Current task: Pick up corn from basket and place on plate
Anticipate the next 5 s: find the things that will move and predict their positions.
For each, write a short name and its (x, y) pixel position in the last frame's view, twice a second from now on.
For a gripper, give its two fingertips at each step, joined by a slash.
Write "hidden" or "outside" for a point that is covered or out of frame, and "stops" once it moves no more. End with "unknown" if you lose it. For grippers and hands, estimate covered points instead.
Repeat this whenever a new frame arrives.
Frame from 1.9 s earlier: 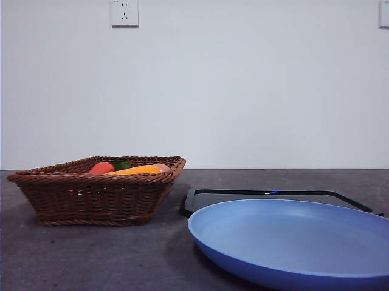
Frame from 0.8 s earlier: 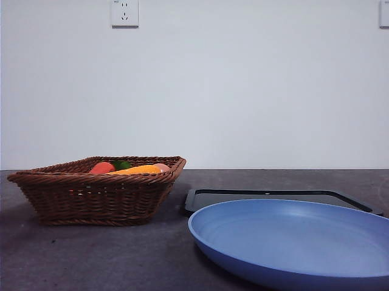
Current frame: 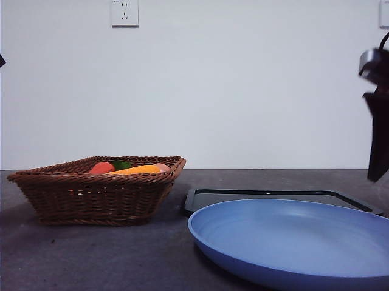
orange corn cob: (129, 176) (129, 176) (129, 176) (129, 176) (129, 176) (125, 173) (186, 105) (231, 90) (244, 128) (251, 133) (262, 156)
blue plate: (299, 244) (299, 243) (294, 194) (299, 105) (306, 100) (308, 100) (281, 127) (265, 145) (265, 146) (271, 150) (277, 168)
left gripper: (2, 65)/(5, 62) (2, 65)/(6, 62) (33, 50)/(39, 46) (95, 138)/(130, 131) (106, 180)/(137, 181) (109, 176)/(131, 180) (168, 111)/(201, 106) (213, 97)/(253, 90) (225, 133)/(267, 127) (219, 105)/(259, 86) (207, 62)/(239, 29)
right gripper: (371, 181)/(388, 184) (363, 229)/(374, 238) (360, 174)/(368, 182) (362, 94)/(370, 101) (371, 89)/(378, 96) (371, 88)/(378, 95) (342, 120)/(349, 126) (324, 140)/(331, 145) (324, 141)/(331, 145) (329, 146)/(335, 151) (332, 166)/(338, 170)

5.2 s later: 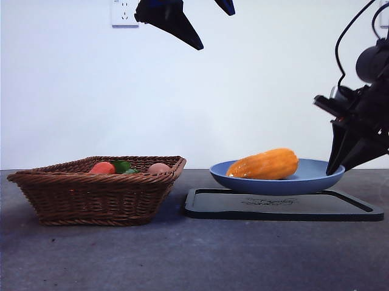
orange corn cob: (263, 165) (263, 182) stops
blue plate: (277, 176) (278, 195) stops
left gripper: (201, 49)/(233, 14) (196, 51)/(227, 18) (176, 56)/(204, 26) (161, 52)/(179, 33) (172, 38)/(178, 36) (178, 39)/(184, 36) outside outside outside outside outside
right gripper: (328, 175)/(334, 178) (321, 184)/(344, 192) (341, 109)/(363, 122) (362, 6)/(380, 22) outside outside outside outside outside outside outside

